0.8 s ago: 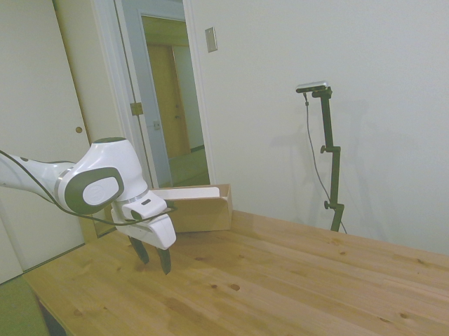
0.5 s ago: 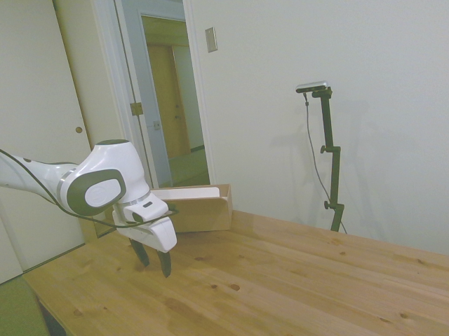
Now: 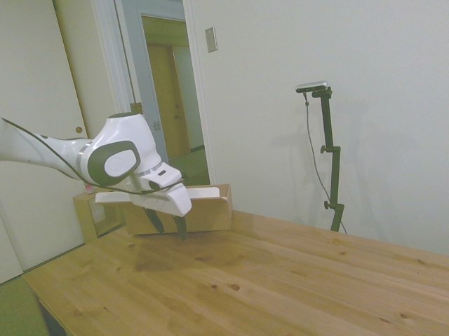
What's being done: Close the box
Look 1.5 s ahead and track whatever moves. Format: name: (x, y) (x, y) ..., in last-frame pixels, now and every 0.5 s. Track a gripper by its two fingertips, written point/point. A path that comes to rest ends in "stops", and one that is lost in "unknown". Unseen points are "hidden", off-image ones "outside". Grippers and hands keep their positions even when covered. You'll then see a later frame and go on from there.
brown cardboard box with hinged lid: (173, 209) (172, 202) (173, 197) (177, 196)
gripper: (183, 237)/(163, 231) (203, 196)/(181, 195) (201, 165)/(182, 169) (207, 168)/(188, 171)

